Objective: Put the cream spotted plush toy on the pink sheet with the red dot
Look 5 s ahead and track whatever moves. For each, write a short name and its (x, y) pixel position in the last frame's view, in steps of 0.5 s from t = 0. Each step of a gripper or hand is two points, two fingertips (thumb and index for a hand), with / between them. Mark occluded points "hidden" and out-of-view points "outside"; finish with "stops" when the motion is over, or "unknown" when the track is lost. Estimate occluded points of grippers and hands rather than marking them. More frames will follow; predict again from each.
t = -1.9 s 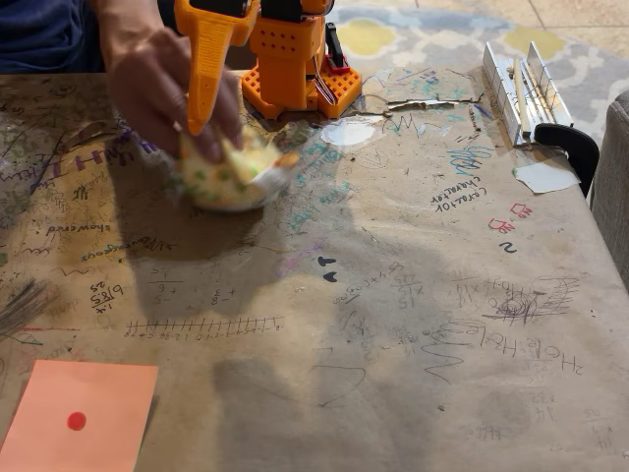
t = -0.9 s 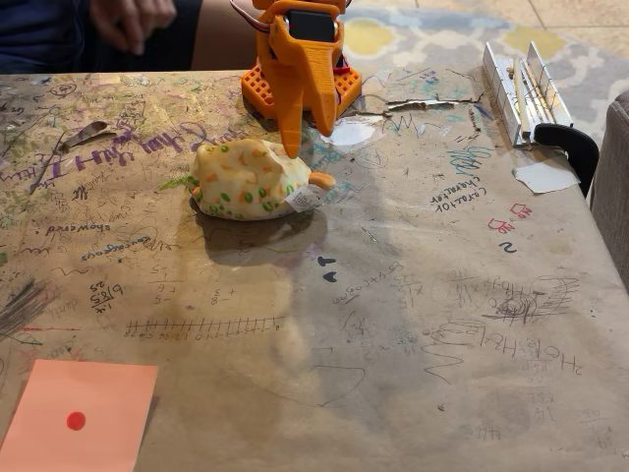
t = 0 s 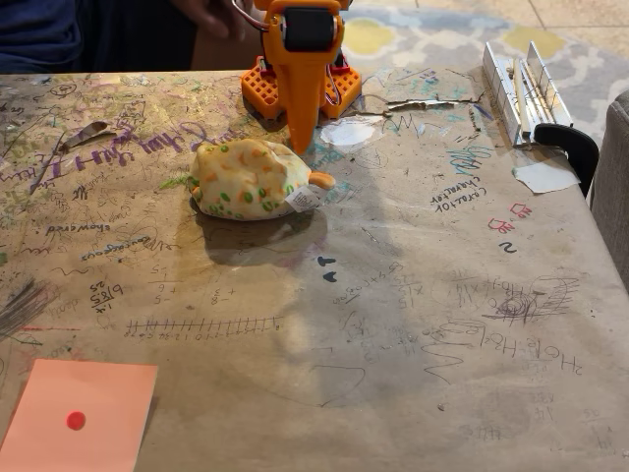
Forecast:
cream spotted plush toy: (252, 180) (252, 180) (252, 180) (252, 180) (246, 208) (244, 217) (185, 213) (146, 201) (135, 195) stops
human hand: (222, 34)/(241, 38) (223, 40)/(241, 44) (215, 49)/(232, 53) (181, 25)/(200, 29) (192, 200)/(274, 165) (56, 34)/(98, 48) (123, 157)/(159, 153) (63, 115)/(132, 101) outside outside outside

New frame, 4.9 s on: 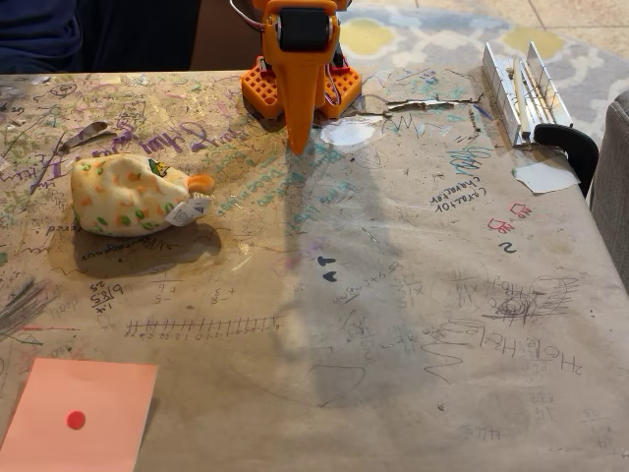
orange robot gripper: (298, 154)/(301, 135) (298, 154)/(301, 135) (298, 154)/(301, 135) (238, 155)/(252, 138) (179, 155)/(202, 140) (126, 164)/(159, 140) (102, 175)/(137, 142) (94, 185)/(126, 148) (85, 195)/(115, 153) (91, 191)/(119, 155) (100, 222)/(124, 176)

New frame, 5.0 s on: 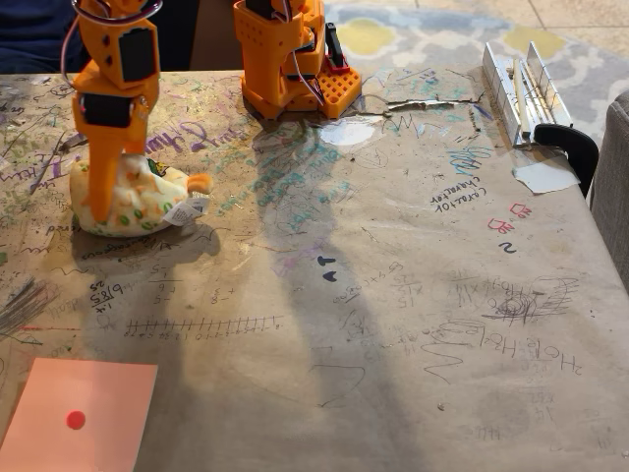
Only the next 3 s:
cream spotted plush toy: (133, 197) (132, 156) hidden (204, 18) (65, 397) stops
orange robot gripper: (100, 222)/(124, 176) (118, 162)/(132, 141) outside outside (164, 129)/(194, 67) (248, 169)/(258, 144) (294, 157)/(298, 137)

